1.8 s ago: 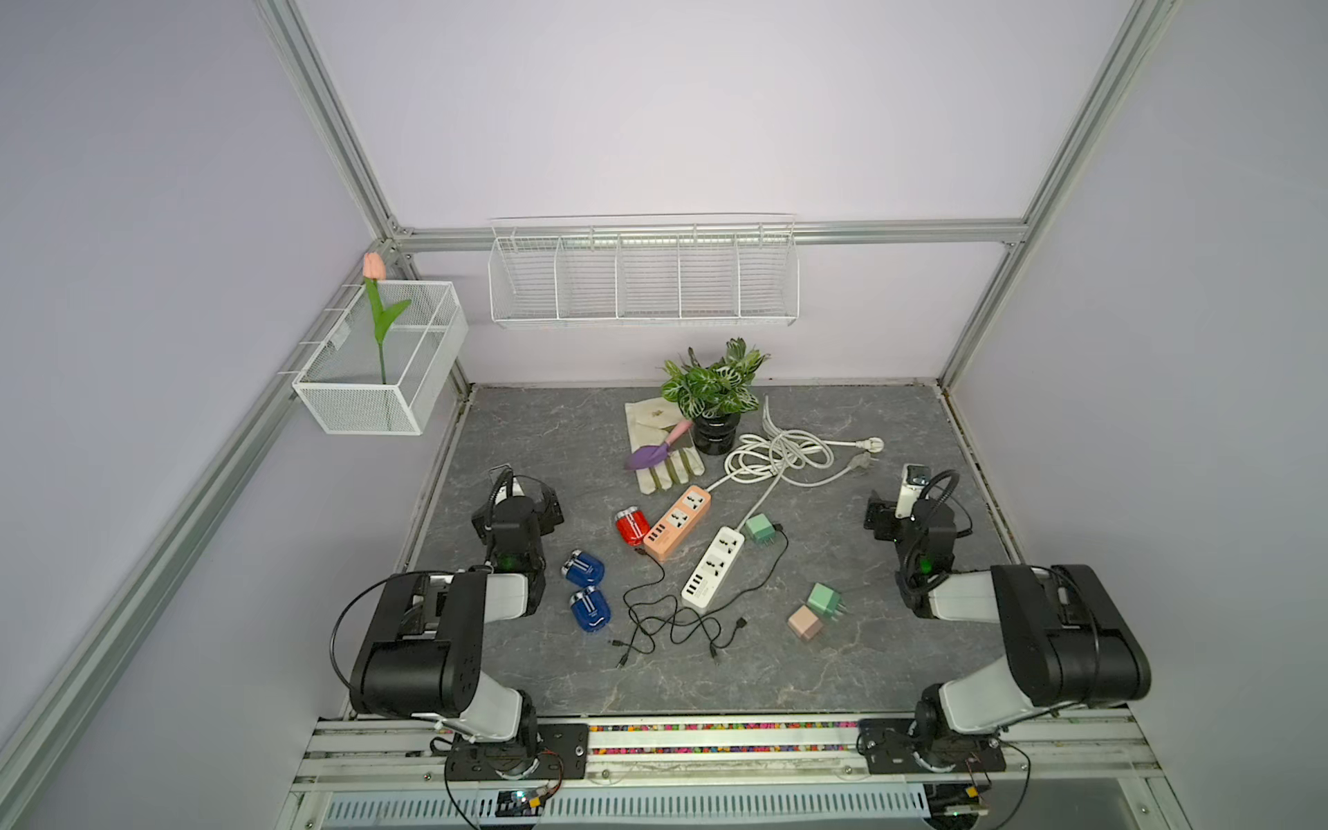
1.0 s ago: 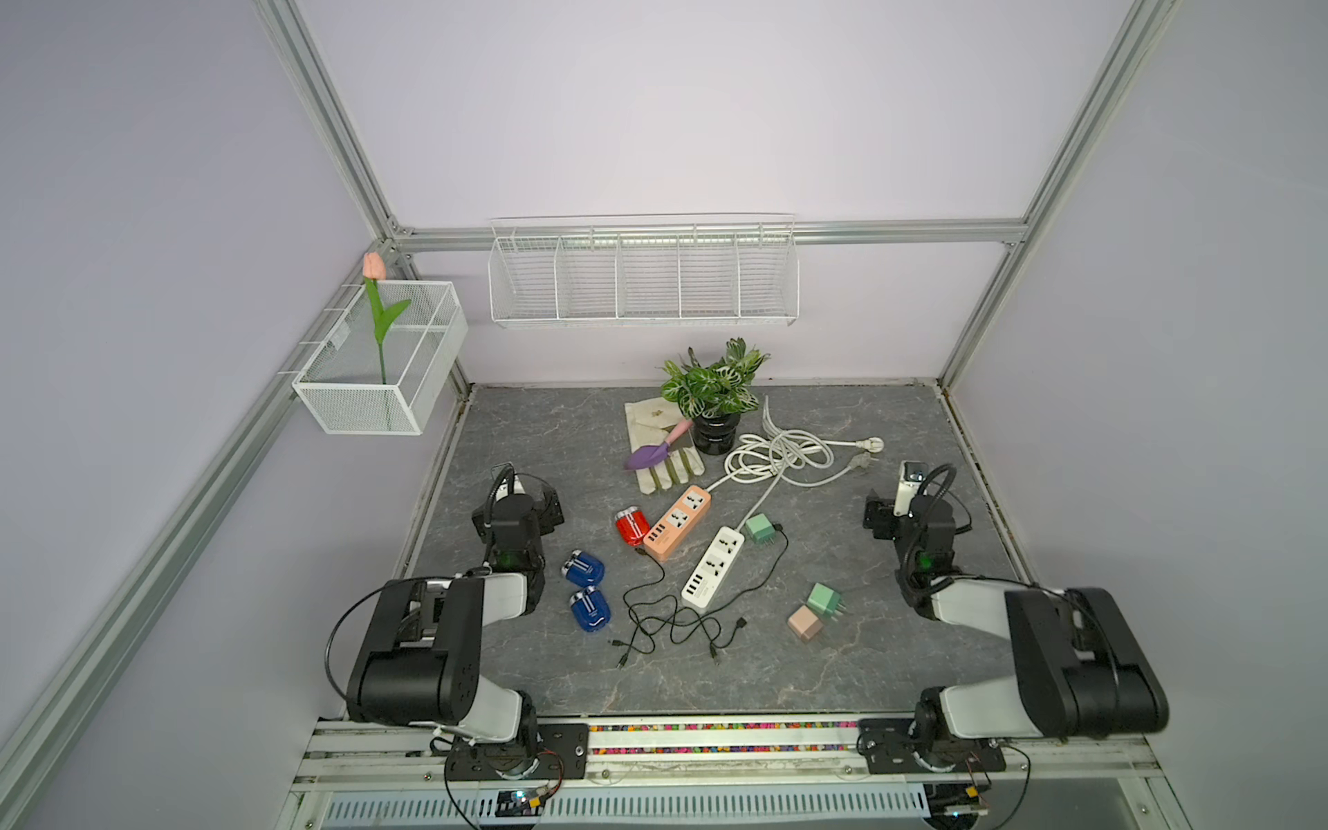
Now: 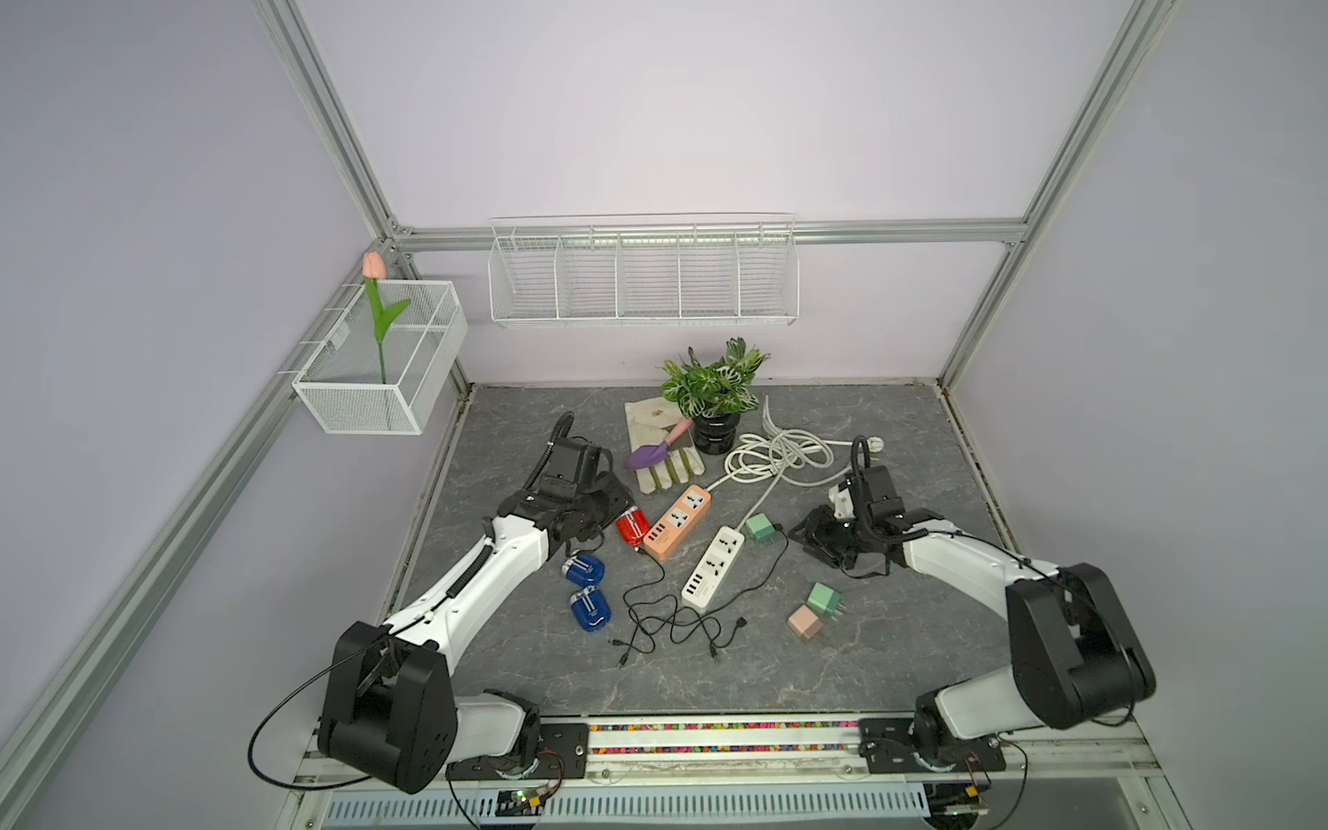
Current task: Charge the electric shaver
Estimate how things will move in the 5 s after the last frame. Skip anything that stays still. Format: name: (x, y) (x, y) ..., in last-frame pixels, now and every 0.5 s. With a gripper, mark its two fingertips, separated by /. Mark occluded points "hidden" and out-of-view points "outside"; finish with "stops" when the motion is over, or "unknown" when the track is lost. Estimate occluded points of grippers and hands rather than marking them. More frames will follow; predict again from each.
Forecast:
black charging cable: (705, 608) (708, 603) (709, 595) (706, 575) (702, 564) (699, 556) (692, 555) (685, 551) stops
robot's left gripper: (609, 511)/(630, 493) (627, 513)/(646, 496) (651, 498)/(670, 483) (699, 462)/(709, 436) (752, 480)/(750, 441) (755, 480)/(753, 450) (756, 471)/(756, 464) (731, 468)/(730, 466) (722, 467)/(722, 465) (724, 469)/(724, 468) (726, 474)/(727, 452)
robot's right gripper: (789, 535)/(803, 548) (781, 532)/(783, 535) (792, 508)/(793, 510) (788, 469)/(789, 471) (763, 453)/(763, 455) (762, 449)/(762, 451) (762, 456)/(762, 458) (778, 439)/(774, 477) (757, 447)/(750, 477) (748, 450)/(745, 461) (748, 451)/(747, 453)

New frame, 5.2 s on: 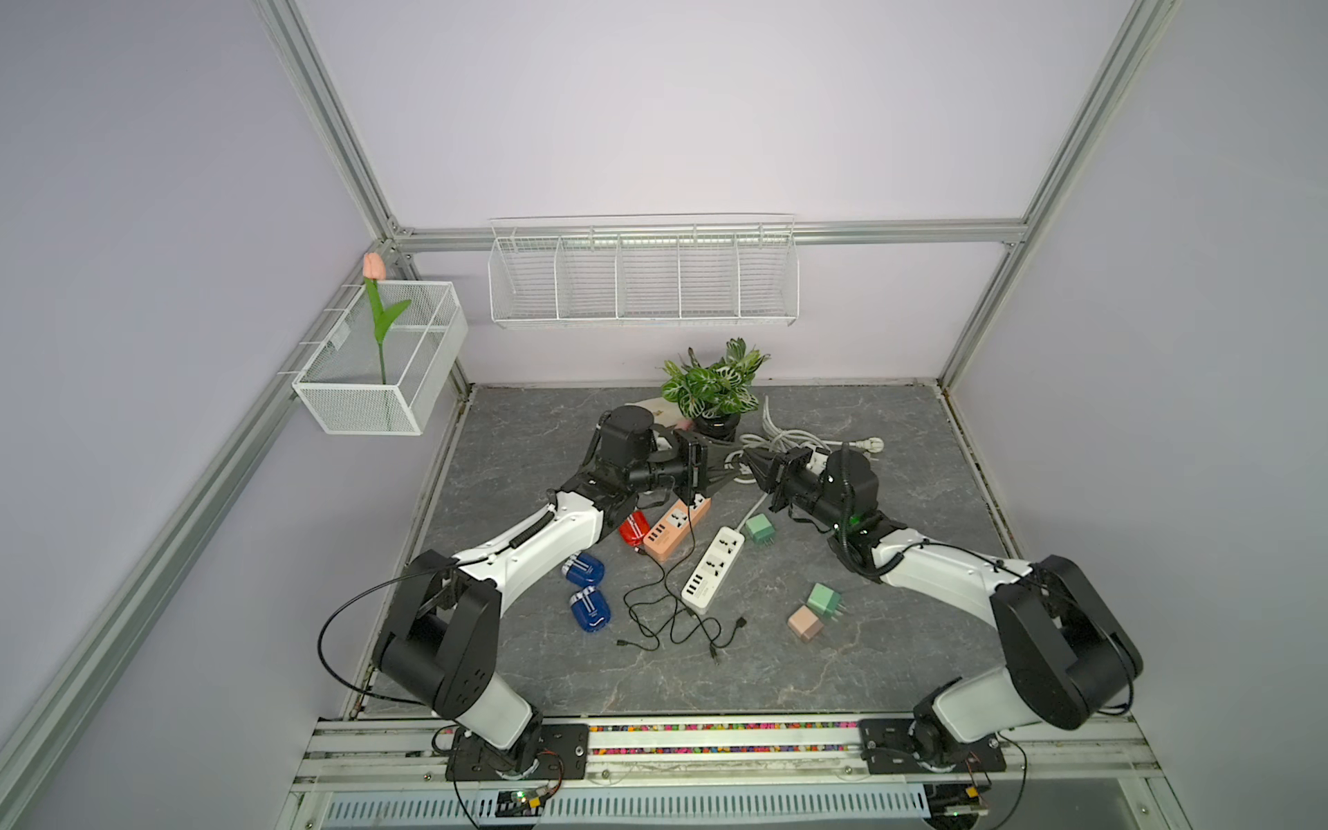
black charging cable: (689, 544) (691, 544) (691, 544) (694, 544) (695, 544) (678, 533) (672, 535) (664, 523) (656, 537) stops
robot's left gripper: (739, 471)/(741, 448) (740, 474)/(742, 458) (741, 466)/(742, 457) (742, 466)/(744, 458) (742, 465)/(743, 463) (717, 469)/(718, 468) (716, 479)/(717, 478) (700, 468)/(702, 468) (697, 492)/(699, 494) stops
robot's right gripper: (745, 450)/(744, 452) (743, 450)/(742, 453) (743, 450)/(742, 453) (743, 451)/(743, 454) (750, 440)/(745, 461) (797, 465)/(798, 492) (764, 495)/(768, 524) (751, 444)/(751, 476) (730, 465)/(734, 495) (711, 483)/(718, 512) (706, 488)/(710, 505)

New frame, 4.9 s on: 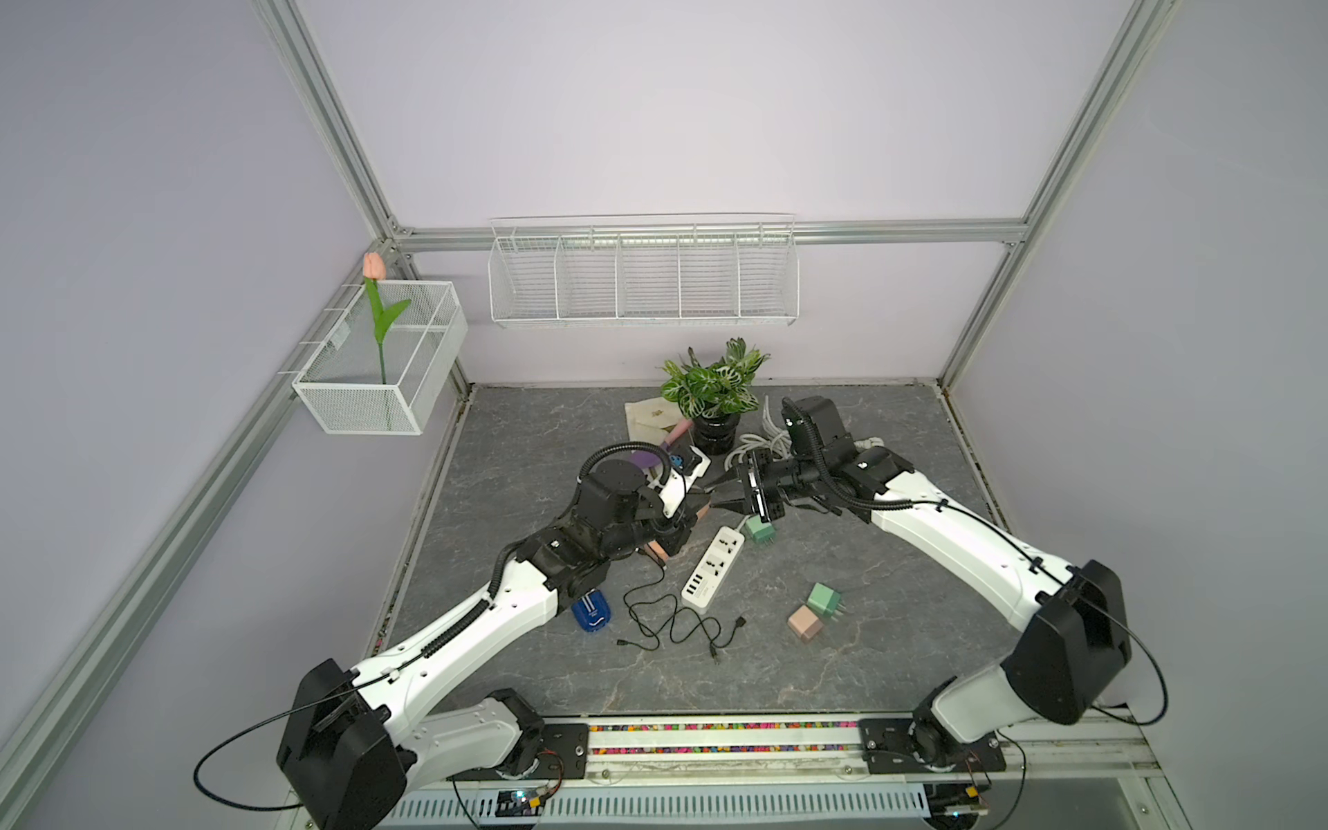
robot's left gripper: (704, 494)/(706, 496) (707, 496)/(708, 498) (677, 471)/(706, 466) (689, 465)/(696, 439) (706, 452)/(707, 435) (710, 446)/(710, 443) (695, 458)/(695, 455) (693, 467)/(694, 464) stops
robot's right gripper: (707, 487)/(711, 505) (708, 495)/(709, 501) (711, 470)/(711, 473) (711, 447)/(711, 449) (712, 438)/(712, 440) (711, 438)/(711, 440) (758, 470)/(763, 513) (752, 501)/(754, 543) (786, 488)/(782, 529) (769, 494)/(771, 537) (769, 501)/(771, 534)

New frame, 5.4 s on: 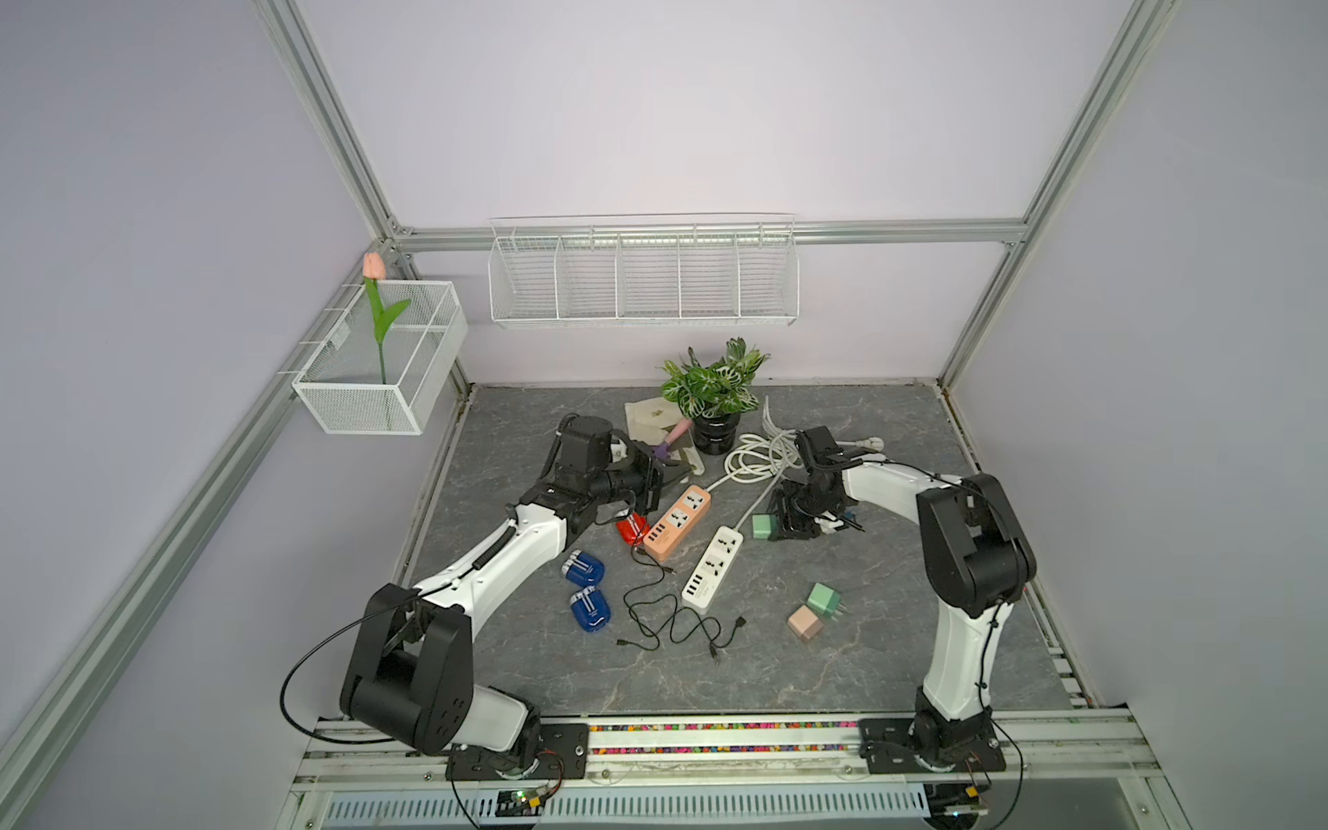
green charger adapter: (766, 527) (756, 493) (746, 455) (739, 442) (735, 434) stops
black charging cable: (637, 523) (643, 516) (651, 506) (656, 503) stops
robot's left gripper: (687, 470)/(688, 467) (686, 470)/(687, 467) (712, 443)/(713, 441) stops
robot's right gripper: (768, 518)/(771, 539) (765, 483)/(768, 505) (750, 434)/(749, 455) (742, 423)/(738, 444) stops

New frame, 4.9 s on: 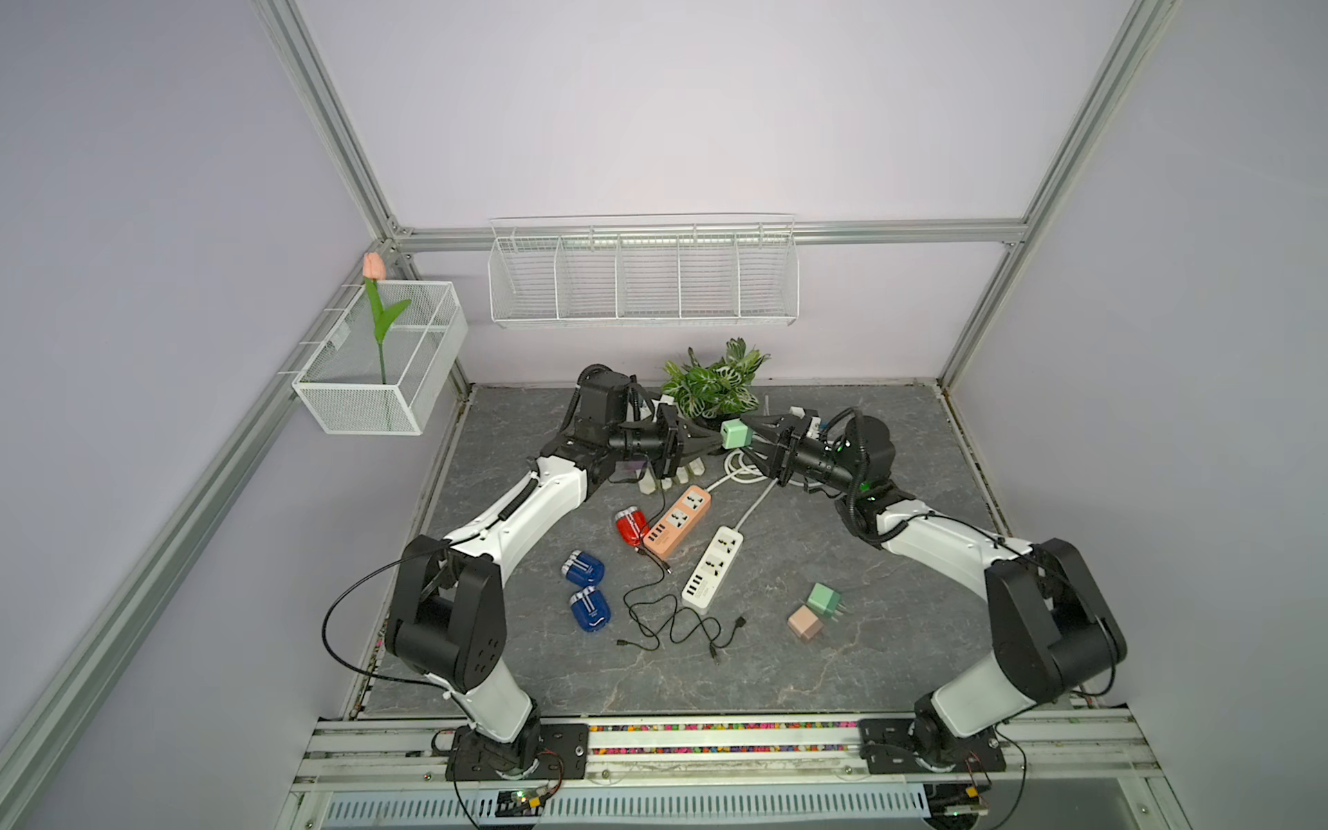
green charger adapter: (735, 434) (733, 432) (735, 443) (739, 454) (734, 454) (730, 453) (722, 451) (695, 480) (674, 508) stops
black charging cable: (662, 500) (662, 501) (664, 505) (656, 510) (657, 510) (658, 509) (653, 505) (631, 518) (613, 529) (615, 524) (621, 519)
robot's left gripper: (720, 444)/(721, 442) (721, 438)/(722, 435) (704, 460)/(712, 440) (681, 457)/(701, 456) (713, 455)/(736, 462) (720, 459)/(728, 461) (718, 459)/(727, 461) (671, 481)/(682, 484) (667, 507)/(678, 512) stops
robot's right gripper: (740, 418)/(735, 438) (740, 414)/(734, 434) (743, 428)/(740, 449) (742, 441)/(742, 465) (731, 441)/(732, 465) (728, 438)/(728, 462) (730, 434)/(730, 473) (764, 453)/(791, 486) (746, 486)/(778, 488) stops

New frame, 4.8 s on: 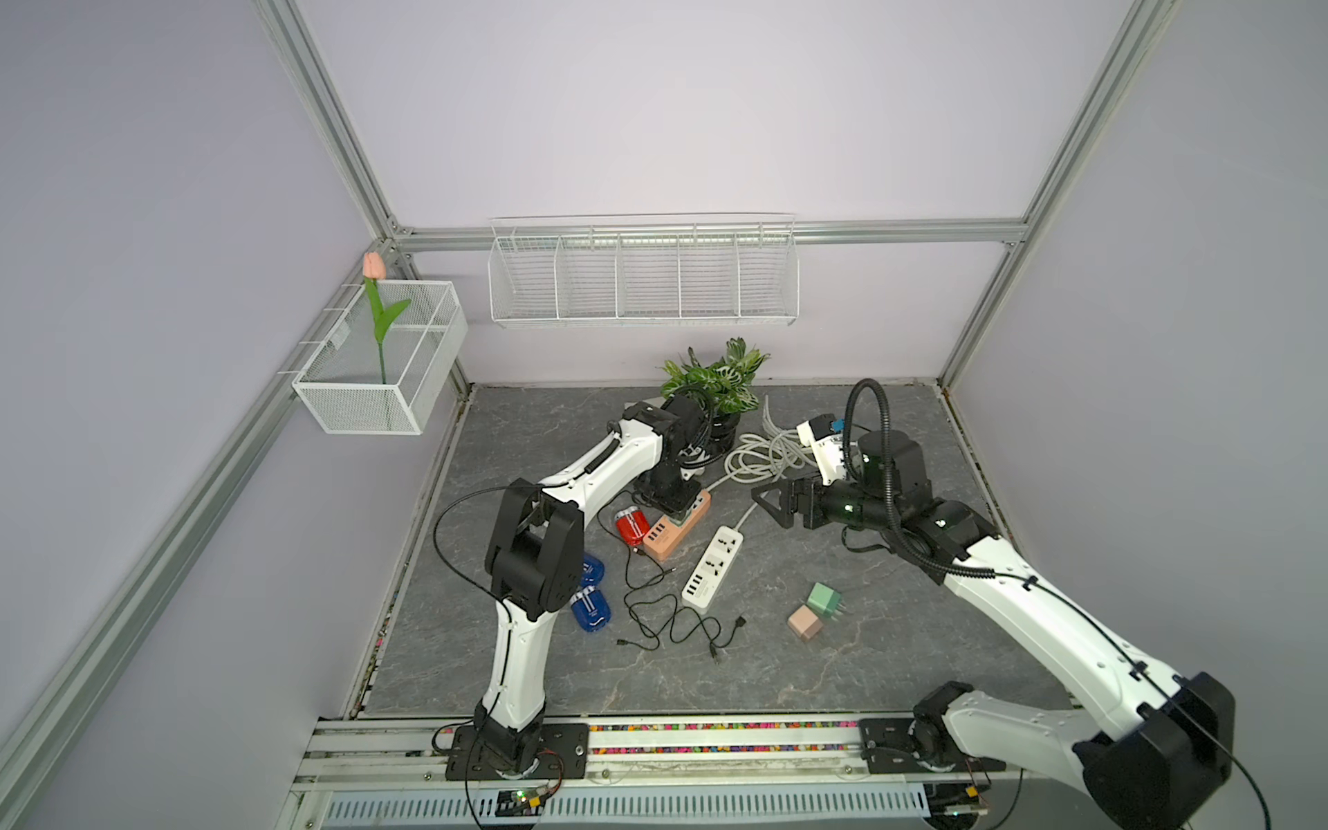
black charging cable: (616, 523) (631, 513) (639, 506) (639, 506) (638, 505) (637, 504) (637, 504) (637, 504) (637, 504) (647, 498) (647, 497)
robot's left gripper: (672, 511)/(682, 517) (677, 517)/(687, 522) (688, 526)/(699, 531) (687, 526)/(700, 532) (679, 503)/(711, 511) (592, 522)/(605, 497) (614, 514)/(603, 477) (622, 516)/(616, 494) (624, 514)/(624, 513) (644, 494)/(644, 493) (661, 475)/(661, 474)
robot's right gripper: (752, 493)/(786, 484) (753, 492)/(787, 484) (754, 493)/(788, 485) (757, 496)/(792, 489) (758, 493)/(794, 489) (728, 511)/(765, 497) (707, 523)/(745, 506) (703, 517)/(741, 500) (700, 511)/(738, 494) (680, 500)/(716, 482) (669, 491)/(695, 472)

